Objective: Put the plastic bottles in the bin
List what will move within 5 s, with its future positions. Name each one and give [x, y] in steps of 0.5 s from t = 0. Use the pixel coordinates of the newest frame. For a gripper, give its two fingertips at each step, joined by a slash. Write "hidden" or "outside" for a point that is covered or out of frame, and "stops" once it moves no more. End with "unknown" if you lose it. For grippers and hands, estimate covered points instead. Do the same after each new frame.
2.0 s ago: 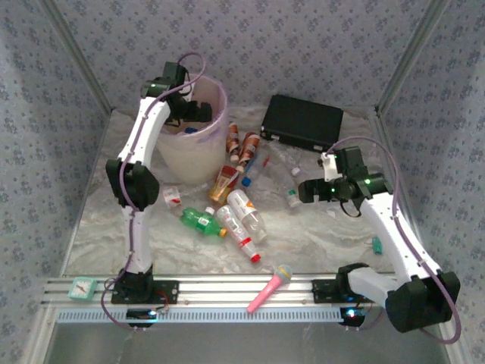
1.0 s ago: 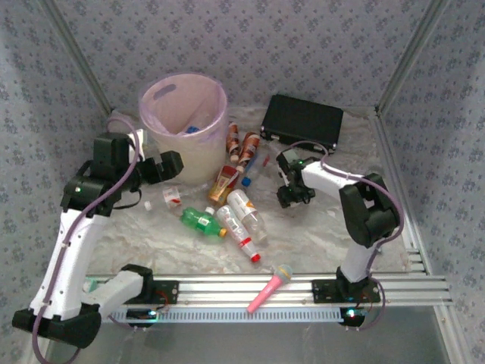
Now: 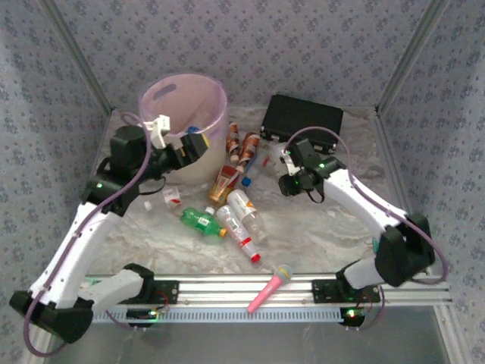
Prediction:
clear bottle with green label: [283, 165] [268, 163] [258, 161] [258, 161] [241, 124] [202, 81] [193, 88] [193, 108] [193, 120] hidden hidden
robot's left gripper: [187, 152]/[206, 142] [238, 157]/[256, 149] [250, 158]/[265, 153] [251, 158]/[262, 154] [237, 130]/[248, 126] [192, 63]/[203, 59] [183, 102]/[195, 98] [189, 114]/[201, 112] [187, 114]/[205, 111] [175, 107]/[201, 103] [149, 133]/[178, 128]
robot's right gripper: [285, 188]/[294, 184] [259, 189]/[266, 185] [252, 187]/[258, 183] [249, 188]/[260, 182] [275, 182]/[294, 173] [284, 187]/[305, 181] [285, 189]/[308, 184] [284, 190]/[308, 185] [289, 192]/[312, 189] [271, 213]/[292, 203] [250, 222]/[266, 212]

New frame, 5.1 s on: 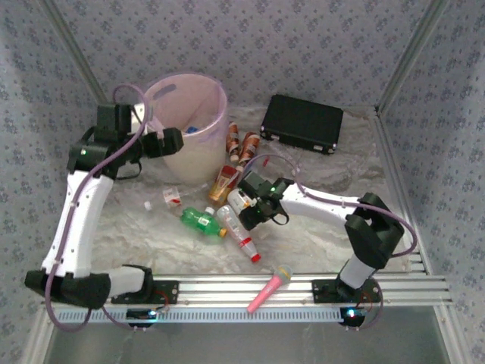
bottle with white and orange label: [248, 215] [249, 211] [261, 190] [258, 165] [252, 162] [250, 155] [197, 109] [176, 97] [181, 111] [183, 121] [179, 125]
robot's left gripper: [150, 145]/[178, 139] [156, 159]/[181, 150] [181, 153]/[200, 142] [239, 156]/[255, 150] [252, 154]/[262, 149] [251, 149]/[261, 144] [201, 96]/[211, 89] [168, 84]/[183, 78] [179, 120]/[194, 117] [176, 119]/[197, 115] [169, 102]/[194, 98]
robot's right gripper: [248, 222]/[265, 212] [248, 224]/[265, 214] [258, 205]/[272, 200] [247, 183]/[257, 179] [241, 180]/[249, 175] [239, 179]/[253, 171] [270, 187]/[287, 179] [275, 195]/[295, 190] [275, 198]/[297, 193] [275, 203]/[297, 197] [263, 224]/[287, 209]

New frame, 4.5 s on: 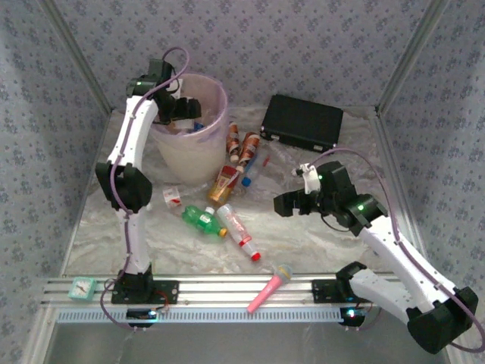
bottle with white and orange label: [183, 121] [179, 125] [175, 128] stops
bottle with red cap and white label: [237, 231] [237, 231] [237, 231] [239, 229] [243, 227] [269, 187] [266, 174] [242, 137] [217, 99] [191, 75] [170, 101]
robot's left gripper: [177, 119]/[196, 116] [169, 102]/[195, 98] [137, 107]/[167, 102] [147, 140]/[173, 131] [149, 136]/[174, 126] [199, 137]/[214, 128] [251, 158]/[264, 153] [263, 158]/[272, 154] [256, 136]/[264, 133] [177, 56]/[189, 54] [162, 92]/[174, 93]
robot's right gripper: [275, 203]/[297, 197] [263, 223]/[287, 209] [243, 242]/[262, 225] [238, 241]/[253, 230] [241, 236]/[251, 229] [261, 198]/[273, 194] [258, 184]/[267, 179] [255, 181]/[264, 176] [254, 175]/[273, 166] [276, 173]/[297, 166] [279, 178]/[299, 173]

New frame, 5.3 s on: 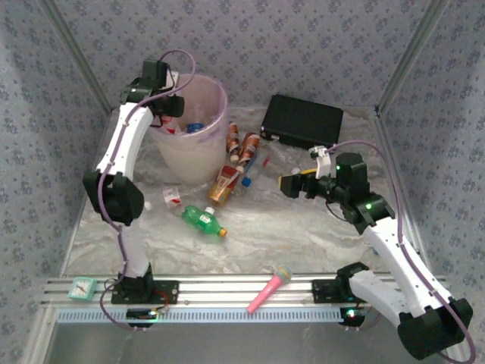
bottle with red cap and white label: [167, 115] [180, 115] hidden hidden hidden hidden hidden hidden hidden hidden hidden
clear bottle with white cap: [283, 157] [283, 157] [283, 157] [283, 157] [283, 157] [283, 157] [283, 157] [283, 155] [274, 157] [265, 158] [259, 158]
robot's left gripper: [166, 106]/[178, 108] [168, 107]/[192, 110] [170, 96]/[196, 98] [161, 91]/[190, 93] [165, 159]/[191, 155] [165, 167]/[190, 161] [168, 164]/[191, 157] [171, 162]/[193, 154] [181, 155]/[200, 145] [213, 141]/[231, 134] [244, 149]/[261, 143]
robot's right gripper: [280, 179]/[300, 175] [281, 180]/[302, 176] [282, 181]/[303, 177] [285, 183]/[310, 178] [291, 162]/[310, 156] [283, 169]/[303, 162] [283, 171]/[299, 165] [285, 170]/[296, 166] [292, 171]/[303, 168] [268, 173]/[280, 169] [256, 180]/[267, 175]

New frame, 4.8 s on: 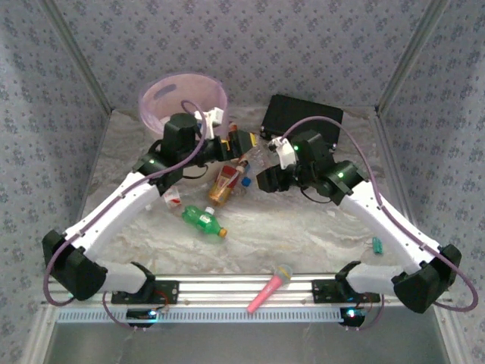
clear bottle with white cap: [260, 159] [258, 157] [257, 155] [240, 123] [204, 88] [187, 89] [186, 108] [184, 116] [181, 118] stops
robot's left gripper: [235, 146]/[253, 140] [251, 149]/[265, 144] [254, 148]/[265, 144] [249, 128]/[260, 124] [180, 63]/[194, 58] [180, 99]/[195, 98] [183, 114]/[200, 113] [179, 113]/[204, 113] [164, 90]/[192, 90] [144, 125]/[174, 121] [160, 217]/[184, 204]
robot's right gripper: [257, 180]/[268, 175] [255, 179]/[266, 174] [253, 176]/[266, 171] [278, 167]/[302, 160] [289, 179]/[314, 174] [296, 187]/[323, 183] [297, 188]/[323, 185] [302, 188]/[329, 186] [283, 204]/[308, 191] [218, 223]/[235, 204] [242, 197]/[263, 185]

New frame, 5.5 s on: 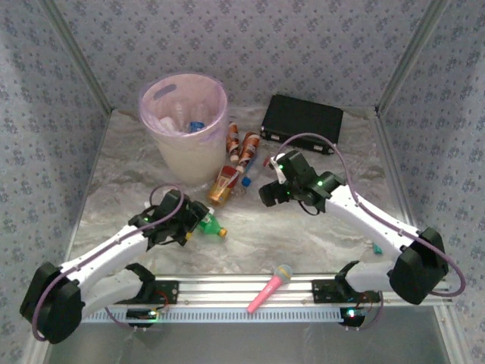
green bottle with yellow cap: [202, 221] [205, 221] [188, 194] [180, 145] [186, 94] [194, 106] stops
robot's left gripper: [191, 233]/[205, 214] [202, 229]/[211, 214] [191, 206]/[198, 197] [162, 123]/[168, 119] [178, 81]/[184, 78] [194, 115]/[199, 112] [192, 114]/[201, 110] [181, 113]/[202, 108] [150, 80]/[183, 82] [109, 173]/[141, 161] [152, 229]/[149, 202]
robot's right gripper: [265, 193]/[288, 183] [275, 196]/[299, 187] [279, 196]/[303, 187] [283, 199]/[307, 191] [287, 201]/[313, 192] [291, 204]/[317, 197] [292, 205]/[318, 198] [292, 205]/[318, 198] [291, 201]/[318, 196] [289, 199]/[315, 194] [290, 197]/[316, 192]

